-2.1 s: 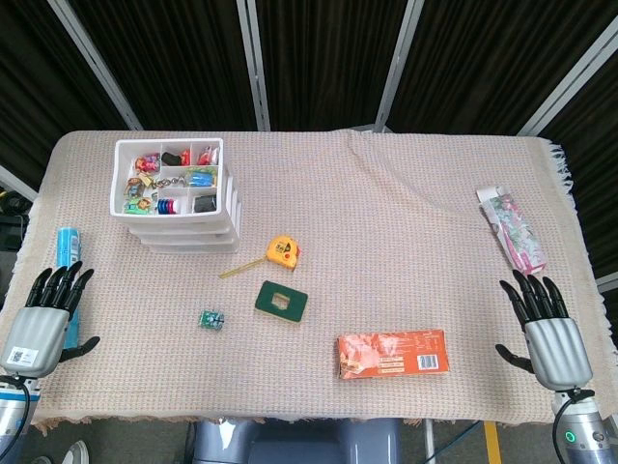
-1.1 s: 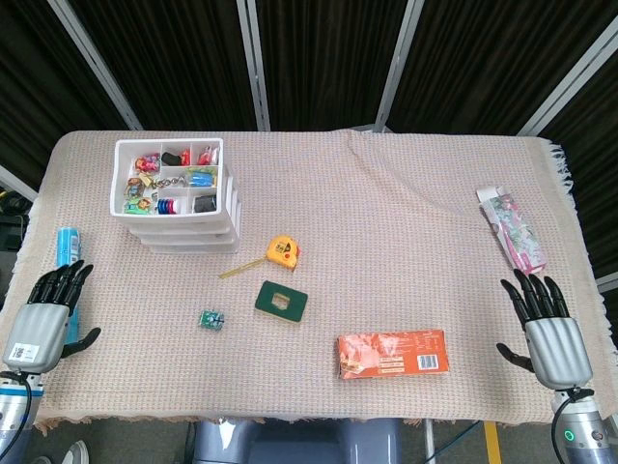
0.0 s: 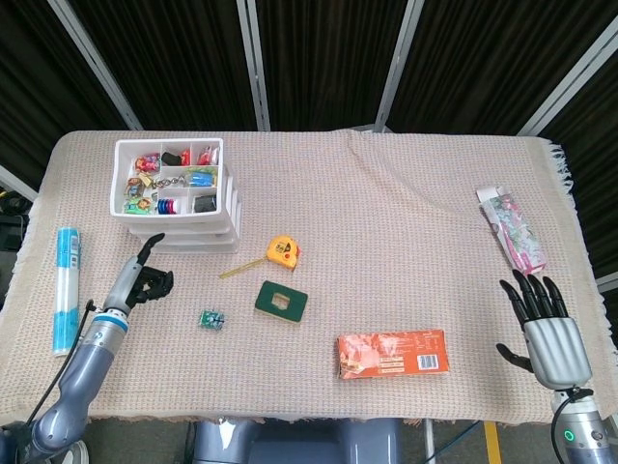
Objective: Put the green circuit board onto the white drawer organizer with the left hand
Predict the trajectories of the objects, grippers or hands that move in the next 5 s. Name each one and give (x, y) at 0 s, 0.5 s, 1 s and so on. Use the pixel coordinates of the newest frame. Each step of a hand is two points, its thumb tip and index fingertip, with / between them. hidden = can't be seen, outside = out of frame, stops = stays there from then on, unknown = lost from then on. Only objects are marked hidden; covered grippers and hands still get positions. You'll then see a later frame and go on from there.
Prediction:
clear plastic organizer drawer: (177, 204) (177, 204) (177, 204) (177, 207) (178, 213) (177, 214) (177, 214) (177, 214) (177, 214) (177, 216) (178, 226)
left robot hand: (171, 273)/(163, 235) (190, 266)/(188, 234) (192, 261)/(190, 230) (194, 262)/(194, 234) (193, 266)/(196, 240) (177, 267)/(183, 245) (163, 281)/(174, 258) (146, 266)/(154, 233) (142, 252)/(151, 226) (144, 255)/(152, 239) (149, 263)/(156, 254)

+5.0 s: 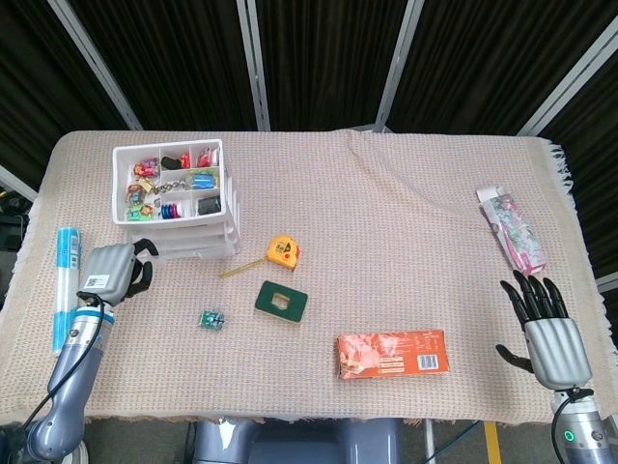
green circuit board: (211, 320) (211, 320) (211, 320) (211, 320) (211, 320) (211, 320) (211, 320) (211, 320) (211, 323) (219, 325) (225, 311)
clear plastic organizer drawer: (178, 226) (179, 242) (181, 253) stops
left robot hand: (149, 263)/(156, 254) (149, 276)/(158, 269) (149, 288)/(157, 271) (153, 313)/(155, 256) (157, 344)/(166, 295) (178, 344)/(188, 313) (200, 333)/(211, 308) (208, 332)/(219, 308) (210, 334)/(220, 312) (217, 337)/(227, 316) (223, 324)/(234, 302)

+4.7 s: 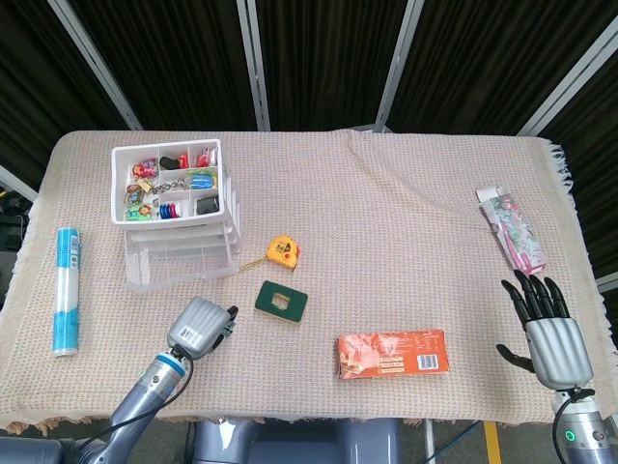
green circuit board: (223, 325) (227, 302) (215, 267) (186, 253) (173, 255) (171, 261) stops
left robot hand: (221, 337)/(232, 316) (224, 315)/(235, 293) (213, 279)/(222, 257) (186, 265)/(193, 242) (173, 267)/(180, 245) (168, 271)/(177, 243) (173, 273)/(185, 237) (176, 283)/(193, 261) (177, 305)/(196, 289) (183, 322)/(201, 301) (189, 323)/(208, 303)

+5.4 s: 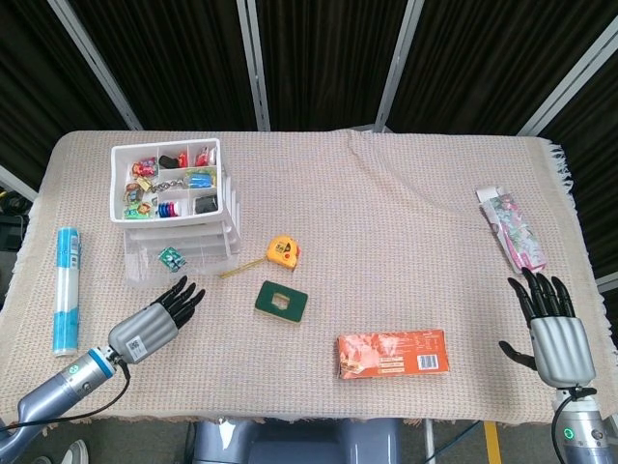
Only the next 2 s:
green circuit board: (172, 259) (167, 239) (169, 226) hidden hidden
clear plastic organizer drawer: (180, 251) (175, 231) (176, 214) (176, 207) (176, 206)
left robot hand: (185, 311)/(205, 291) (173, 291)/(190, 270) (168, 273)/(183, 251) (165, 266)/(178, 242) (145, 290)/(164, 251)

